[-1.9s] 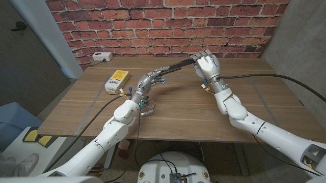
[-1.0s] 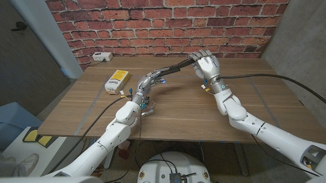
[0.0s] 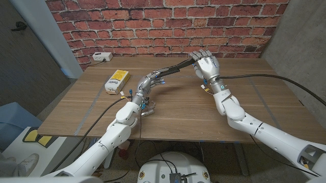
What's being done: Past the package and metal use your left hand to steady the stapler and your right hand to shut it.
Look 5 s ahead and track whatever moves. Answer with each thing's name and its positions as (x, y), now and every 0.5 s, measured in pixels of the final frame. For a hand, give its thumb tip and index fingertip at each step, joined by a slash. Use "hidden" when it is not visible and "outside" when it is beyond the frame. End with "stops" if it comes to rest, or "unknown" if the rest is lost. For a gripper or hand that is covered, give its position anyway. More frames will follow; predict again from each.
right robot hand: (194, 64)/(189, 54) (195, 64)/(191, 51) (196, 64)/(193, 49) (198, 65)/(197, 48) (197, 64)/(200, 48) (196, 62)/(202, 48) (196, 60)/(205, 47) (195, 58)/(203, 48) (194, 57)/(202, 49) (193, 56)/(200, 50) (193, 56)/(199, 50)

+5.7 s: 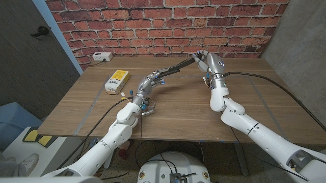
black stapler: (177, 67) (178, 69) (178, 67) (177, 66) (176, 66) (174, 66) (174, 65) (172, 65) (170, 67) (168, 69) (166, 72)
right robot hand: (193, 55)/(198, 51) (192, 56)/(195, 52) (191, 56)/(190, 53) (189, 56)/(186, 54) (186, 57)/(182, 54) (182, 58)/(178, 55) (179, 59)/(175, 57) (176, 60)/(173, 58) (176, 63)/(172, 60) (175, 65)/(171, 62) (175, 67)/(170, 64)

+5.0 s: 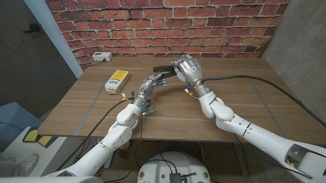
right robot hand: (175, 67)/(170, 64) (174, 66)/(171, 62) (174, 66)/(171, 59) (174, 66)/(172, 59) (173, 66)/(171, 58) (173, 67)/(171, 58) (172, 71)/(169, 59) (171, 75)/(167, 59) (171, 76)/(165, 60) (171, 76)/(163, 60) (171, 76)/(162, 60)
person's left hand: outside outside (43, 15)/(43, 20) (34, 14)/(32, 17) (34, 15)/(32, 18) (39, 17)/(38, 20) (41, 16)/(40, 20) (42, 14)/(41, 19) outside outside outside

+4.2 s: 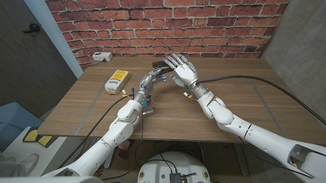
left robot hand: (166, 80)/(161, 70) (167, 81)/(161, 71) (167, 80)/(162, 71) (167, 81)/(162, 71) (168, 81)/(162, 72) (168, 82)/(163, 72) (167, 82)/(163, 72) (167, 82)/(163, 73) (167, 82)/(163, 73) (166, 82)/(165, 74) (167, 82)/(166, 76)
person's right hand: outside outside outside outside (47, 21)/(52, 27) (48, 23)/(54, 29) (49, 25)/(55, 31) (50, 27)/(56, 32) (51, 28)/(57, 33) stops

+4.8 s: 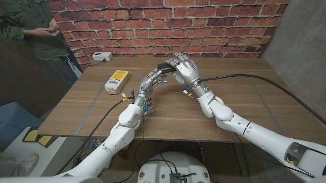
black stapler: (169, 67) (169, 67) (170, 66) (170, 65) (171, 64) (171, 63) stops
right robot hand: (173, 73)/(165, 62) (174, 72)/(166, 61) (175, 71)/(167, 61) (175, 70)/(167, 59) (176, 70)/(168, 58) (177, 69)/(169, 57) (177, 68)/(169, 56) stops
person's left hand: (52, 22)/(49, 30) (52, 22)/(49, 30) (52, 22)/(49, 30) (52, 22)/(49, 30) (50, 22)/(48, 29) (48, 20)/(46, 28) (48, 19)/(48, 26) (50, 17)/(52, 24) outside outside outside
person's right hand: (51, 29)/(57, 34) (52, 29)/(57, 34) (52, 30)/(57, 35) (52, 30)/(57, 35) (52, 29)/(57, 34) (52, 27)/(57, 32) (52, 24)/(57, 28) (52, 19)/(56, 24) outside outside outside

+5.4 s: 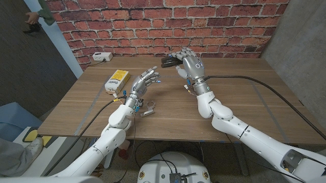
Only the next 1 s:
person's left hand: (27, 14)/(25, 22) (20, 5)/(16, 7) (18, 0)/(13, 1)

